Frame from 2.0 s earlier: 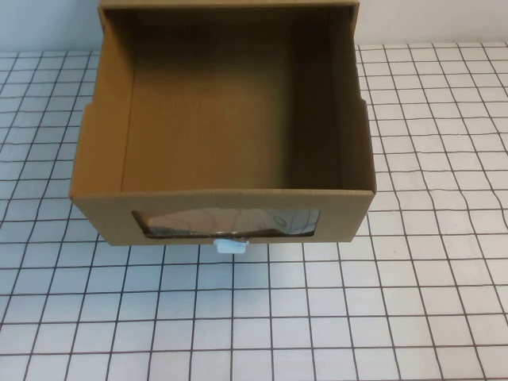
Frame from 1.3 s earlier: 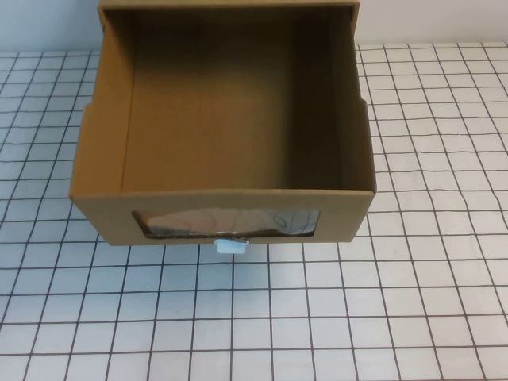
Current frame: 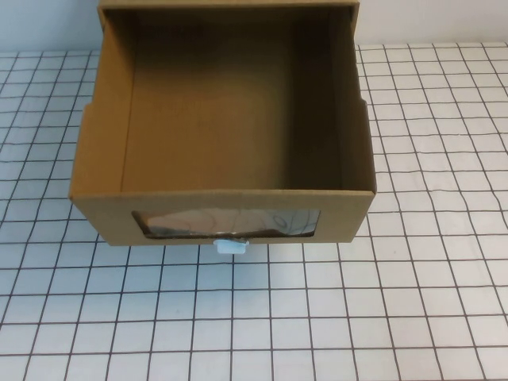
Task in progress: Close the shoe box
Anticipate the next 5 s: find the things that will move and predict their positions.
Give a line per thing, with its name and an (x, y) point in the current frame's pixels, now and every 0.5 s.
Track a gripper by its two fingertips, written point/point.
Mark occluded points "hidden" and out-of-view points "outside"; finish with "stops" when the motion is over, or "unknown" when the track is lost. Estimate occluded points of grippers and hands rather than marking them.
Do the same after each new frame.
brown cardboard shoe box drawer: (223, 129) (223, 129) (223, 129) (223, 129) (223, 129) (223, 129) (223, 129) (223, 129) (220, 122) stops
robot's right gripper: outside outside outside outside outside (486, 115)/(486, 115) (295, 263)/(295, 263) (203, 288)/(203, 288) (166, 210)/(166, 210) (164, 224)/(164, 224) (197, 269)/(197, 269)

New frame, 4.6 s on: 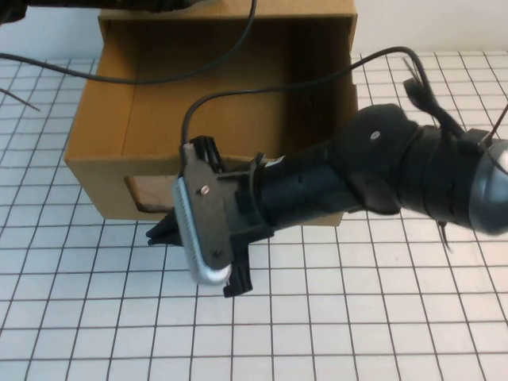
brown cardboard shoe box drawer: (215, 119) (220, 120) (221, 121) (221, 121) (225, 104) (232, 77) (233, 63) (232, 58) (231, 53) stops
robot's right gripper: (160, 239)/(160, 239) (205, 261)/(205, 261) (170, 218)/(170, 218) (123, 318)/(123, 318) (197, 266)/(197, 266) (199, 144)/(199, 144) (207, 125)/(207, 125) (194, 85)/(194, 85) outside outside outside

